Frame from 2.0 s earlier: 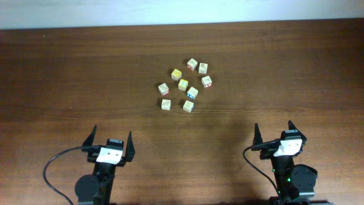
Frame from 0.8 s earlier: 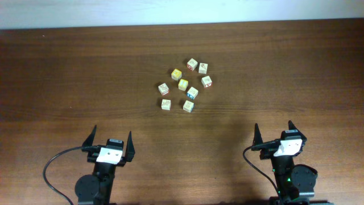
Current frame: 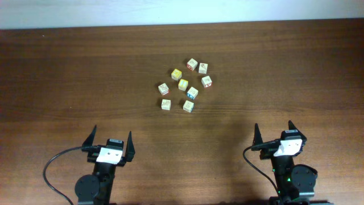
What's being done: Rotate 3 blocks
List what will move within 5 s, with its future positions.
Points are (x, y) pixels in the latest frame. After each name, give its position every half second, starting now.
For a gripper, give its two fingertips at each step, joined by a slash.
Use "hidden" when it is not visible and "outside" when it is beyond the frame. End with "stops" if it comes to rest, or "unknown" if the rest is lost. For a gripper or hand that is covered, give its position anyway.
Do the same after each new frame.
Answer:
robot's left gripper: (97, 126)/(129, 132) (97, 126)/(129, 132) (97, 126)/(129, 132) (102, 125)/(133, 132) (99, 104)/(132, 113) (115, 79)/(142, 87) (107, 78)/(133, 79) (87, 67)/(115, 61) (87, 69)/(115, 63) stops
robot's right gripper: (257, 124)/(287, 121) (257, 124)/(287, 121) (257, 124)/(287, 121) (257, 124)/(287, 121) (255, 126)/(285, 118) (244, 110)/(270, 102) (222, 94)/(244, 88) (207, 66)/(228, 63) (198, 75)/(212, 72) (201, 77)/(208, 75) (219, 96)/(225, 96)

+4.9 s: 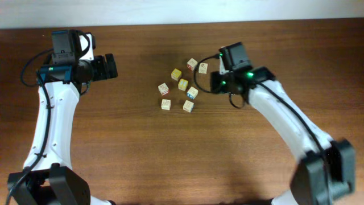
pale wooden block: (188, 106) (188, 106) (188, 106) (188, 106) (195, 115) (205, 119) (205, 119) (205, 119) (205, 119) (205, 119) (208, 120)
wooden block with blue side: (192, 93) (192, 93) (192, 93) hidden hidden hidden (192, 93) hidden hidden (191, 120) (195, 120)
robot's right gripper: (214, 84)/(219, 83) (213, 115)/(218, 115) (206, 107)/(219, 108) (185, 96)/(198, 99) (189, 105)/(194, 107) (199, 113)/(209, 114) (183, 78)/(197, 79) (186, 87)/(198, 89) (188, 95)/(194, 95) (188, 119)/(195, 118) (189, 114)/(200, 114)

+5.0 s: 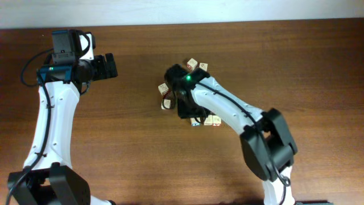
wooden block with red side: (217, 120) (217, 120) (212, 120) (208, 120) (205, 120) (206, 121) (206, 121) (206, 121) (206, 121) (209, 121) (210, 121)
pale wooden block: (208, 120) (208, 120) (204, 120) (199, 120) (197, 120) (197, 121) (197, 121) (197, 121) (197, 121) (201, 121) (201, 121)
robot's left gripper: (87, 70)/(115, 65) (87, 70)/(115, 65) (87, 70)/(115, 65) (87, 70)/(115, 65) (87, 70)/(115, 65) (87, 70)/(115, 65) (87, 70)/(115, 65) (87, 70)/(115, 65) (87, 70)/(115, 65) (87, 70)/(115, 65) (106, 79)/(125, 74)
robot's right gripper: (189, 114)/(200, 114) (225, 108)/(231, 109) (213, 115)/(218, 116) (196, 103)/(203, 104) (196, 110)/(203, 110) (196, 110)/(201, 110) (197, 111)/(197, 111) (194, 109)/(196, 108) (177, 115)/(179, 114) (183, 115)/(185, 115) (237, 95)/(239, 95)

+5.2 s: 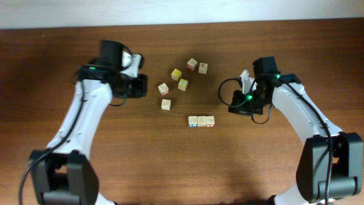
pale wooden block: (201, 121) (201, 121) (201, 121) (202, 121) (202, 121) (200, 120) (196, 118) hidden (189, 115) stops
robot's left gripper: (145, 88)/(145, 88) (175, 111)/(175, 111) (186, 118)/(186, 118) (187, 125)/(187, 125) (190, 123)/(190, 123) (188, 123)/(188, 123) (183, 120)/(183, 120) (186, 122)/(186, 122) (177, 111)/(177, 111) (157, 83)/(157, 83) (104, 75)/(132, 70)
robot's right gripper: (229, 109)/(231, 109) (223, 114)/(223, 114) (218, 117)/(218, 117) (218, 117)/(218, 117) (216, 119)/(217, 119) (214, 119)/(214, 119) (206, 116)/(206, 116) (193, 111)/(193, 111) (190, 113)/(190, 113) (187, 110)/(192, 110) (224, 111)/(241, 109)

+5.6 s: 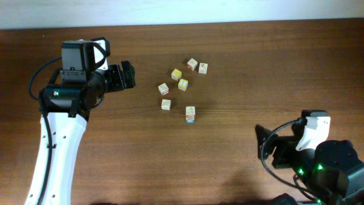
robot's left gripper: (103, 75)/(133, 70) (103, 75)/(133, 69) (103, 75)/(133, 69) (103, 75)/(133, 69) (95, 85)/(130, 93) (98, 124)/(130, 131) stops
robot's right gripper: (258, 132)/(291, 129) (263, 122)/(295, 120) (258, 124)/(288, 121) stops

